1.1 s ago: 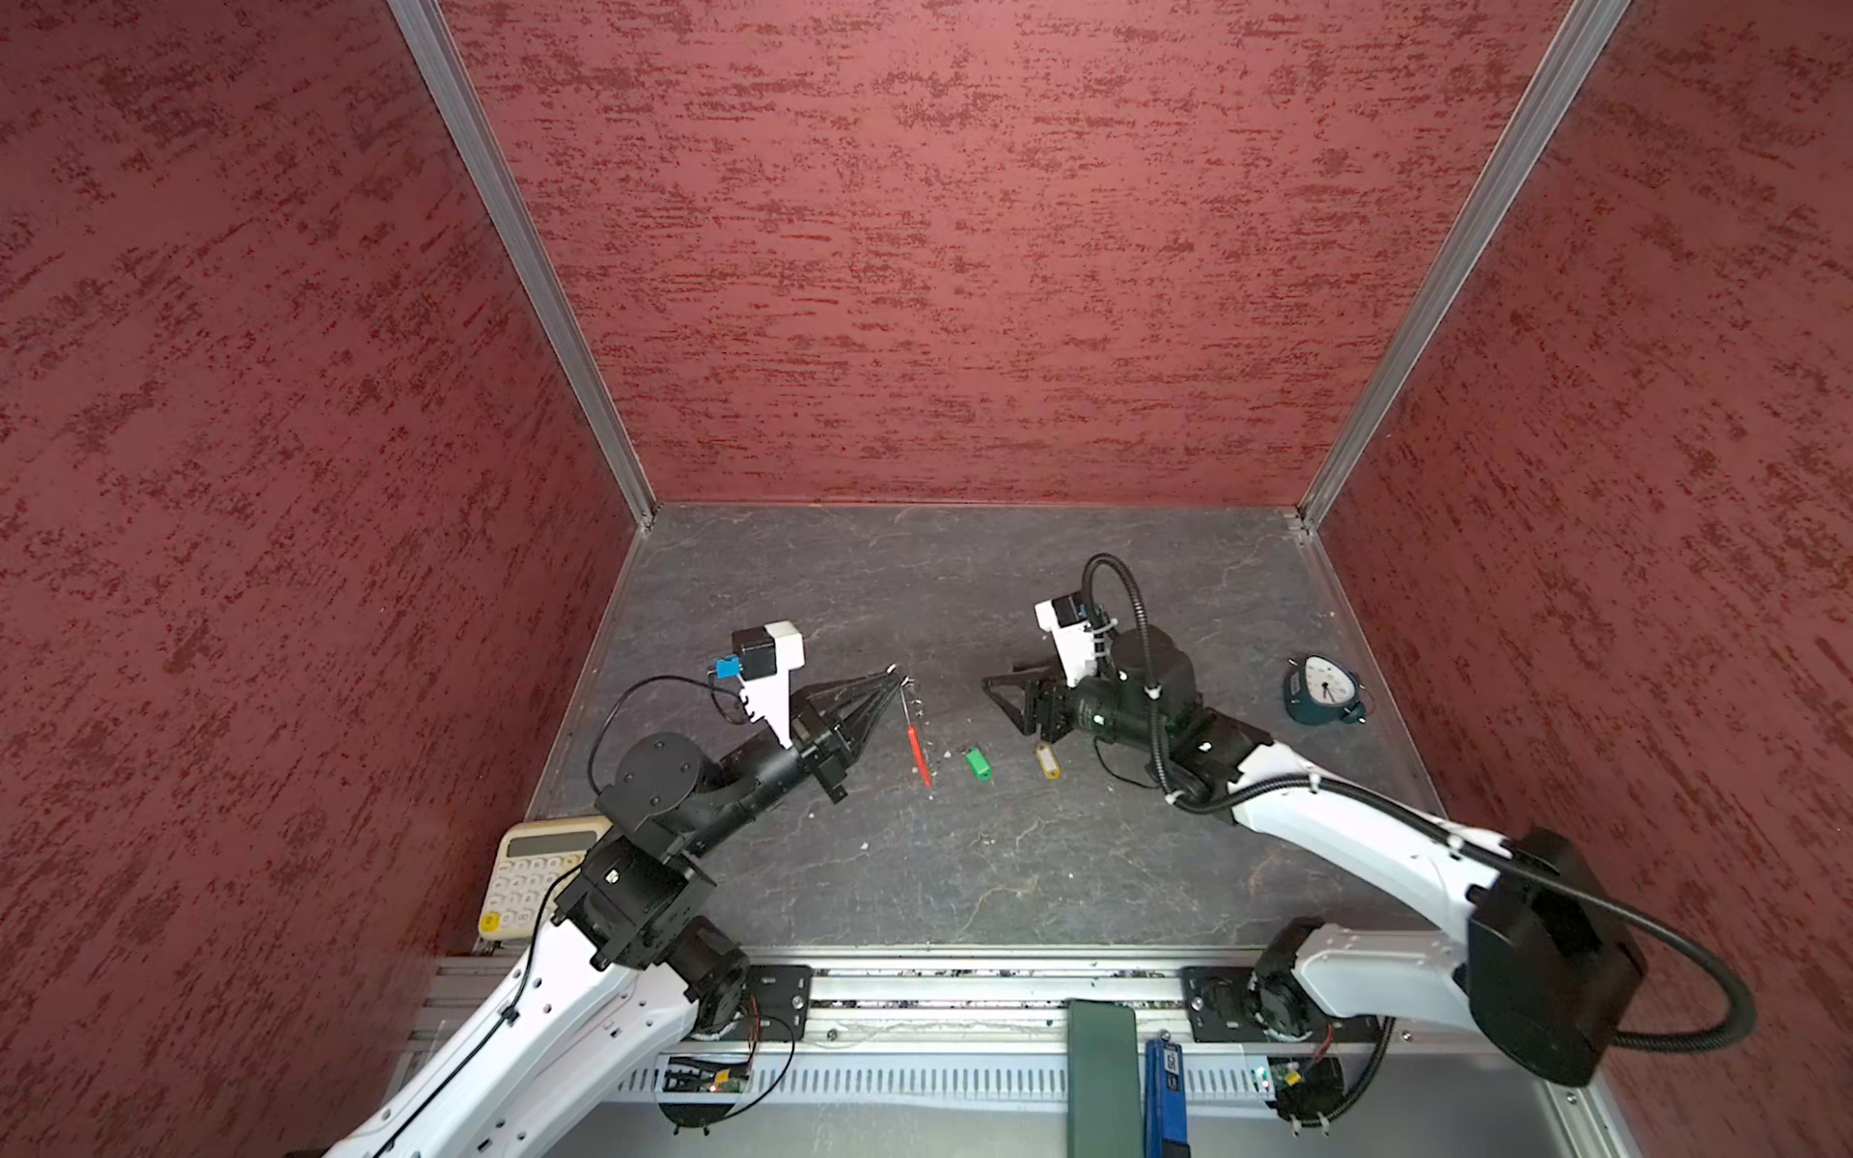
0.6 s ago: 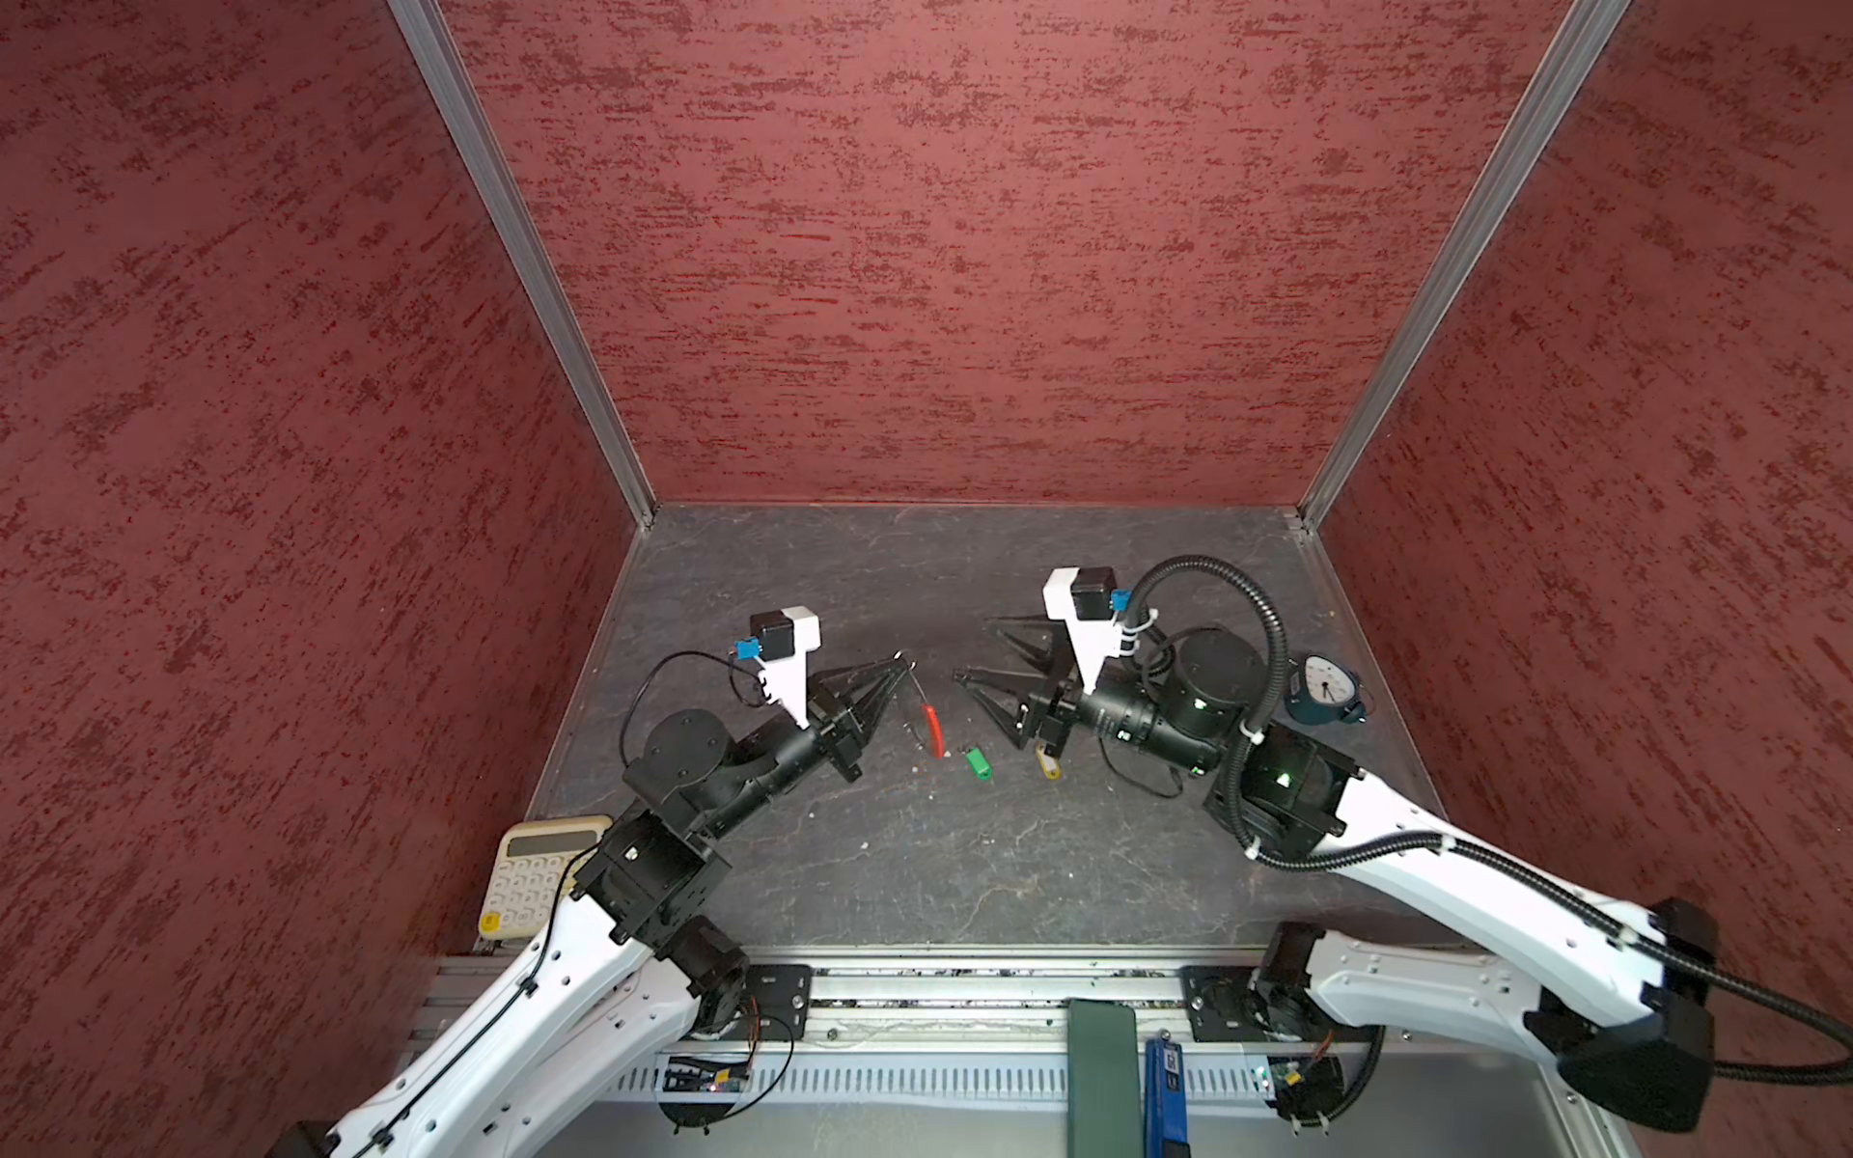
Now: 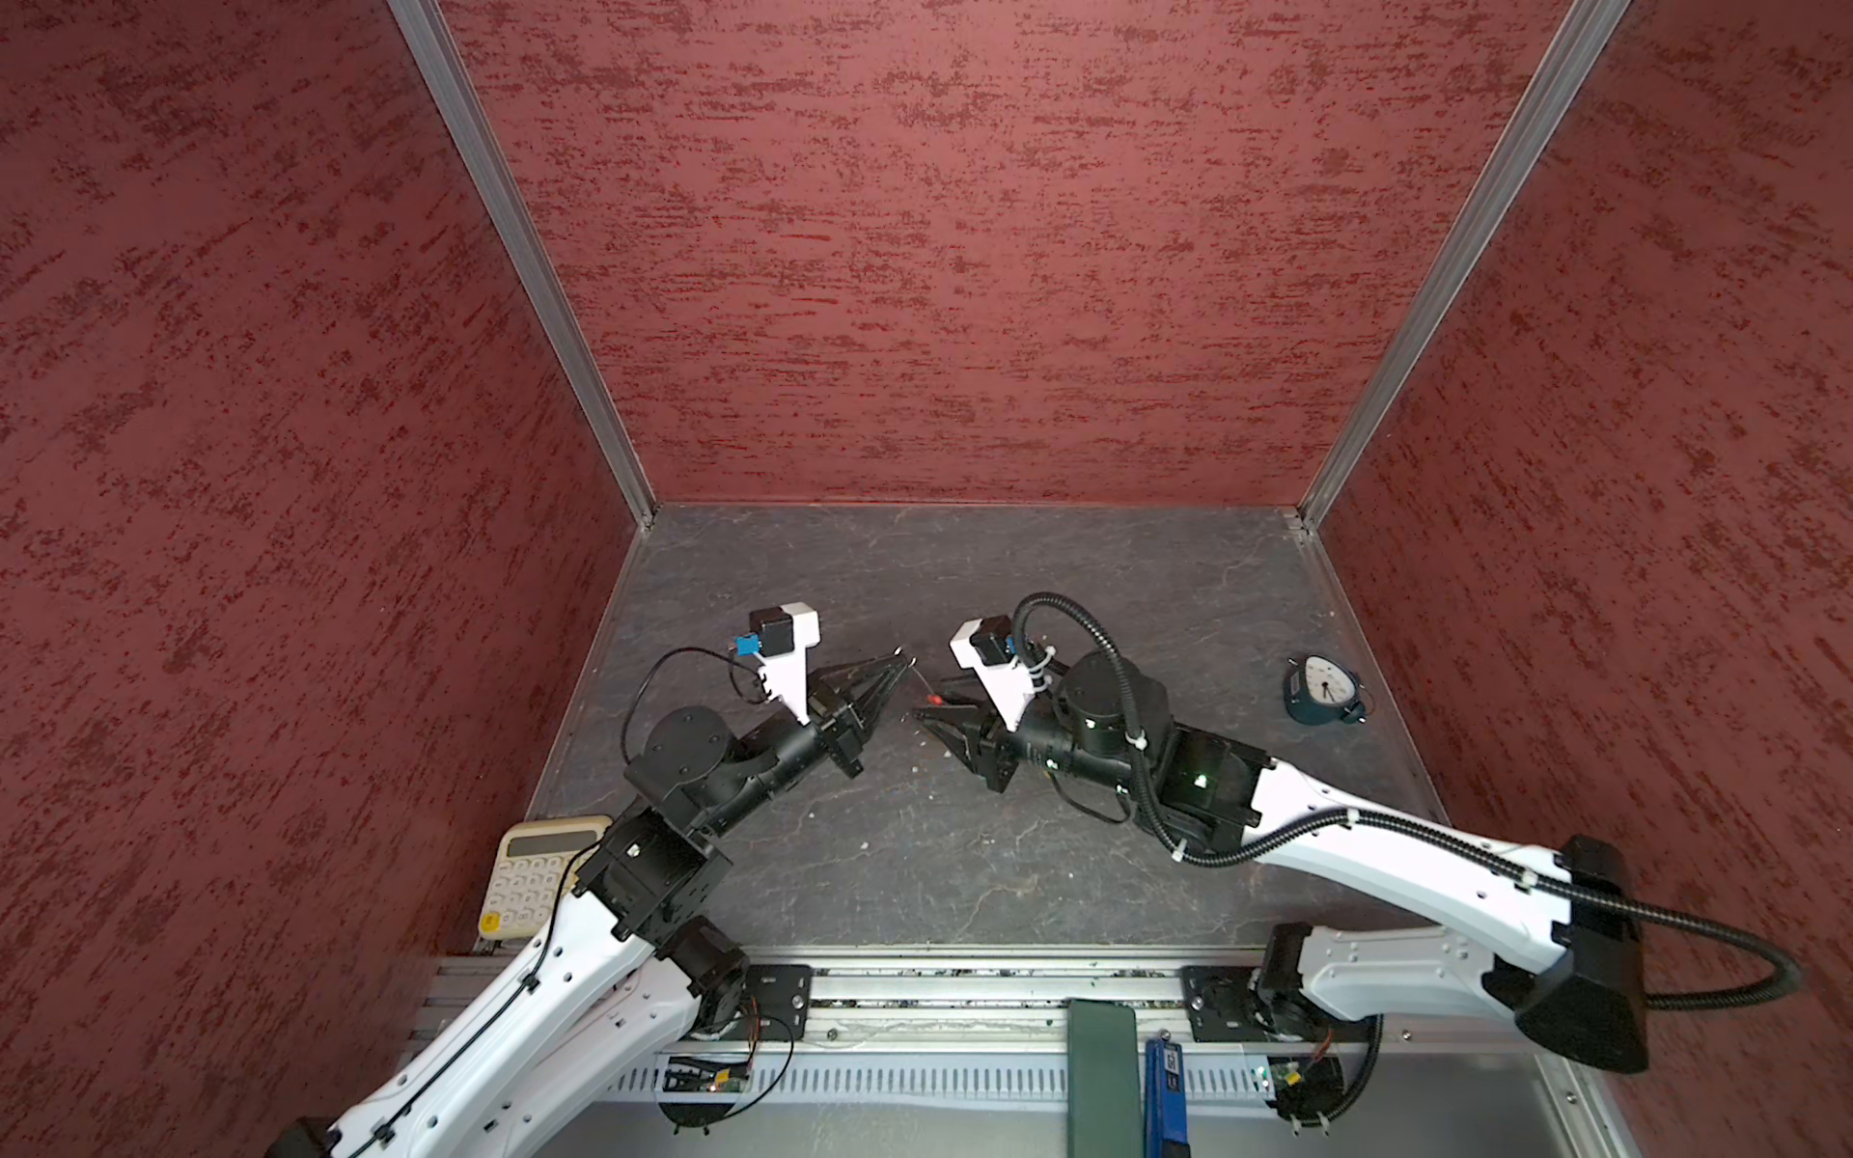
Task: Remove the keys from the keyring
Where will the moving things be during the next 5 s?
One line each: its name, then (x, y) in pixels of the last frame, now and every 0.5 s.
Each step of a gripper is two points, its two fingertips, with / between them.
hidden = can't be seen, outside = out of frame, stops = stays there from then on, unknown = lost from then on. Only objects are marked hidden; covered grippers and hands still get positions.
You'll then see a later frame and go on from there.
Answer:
wire keyring with red sleeve: (921, 703) (925, 703) (894, 752) (879, 769) stops
robot's left gripper: (905, 659)/(905, 659) (865, 633)/(917, 670) (845, 633)/(897, 676) (848, 632)/(901, 674) (859, 633)/(912, 673) (843, 618)/(903, 643) (754, 570)/(830, 565) (699, 640)/(768, 626) (720, 651)/(785, 645) stops
robot's right gripper: (916, 712)/(933, 690) (927, 696)/(929, 694) (890, 735)/(891, 735) (881, 746)/(883, 745) (880, 741)/(914, 724) (912, 686)/(961, 658) (990, 649)/(1051, 631) (1046, 625)/(1111, 613) (1139, 593)/(1209, 593) (1218, 627)/(1292, 642) (1214, 648)/(1283, 662)

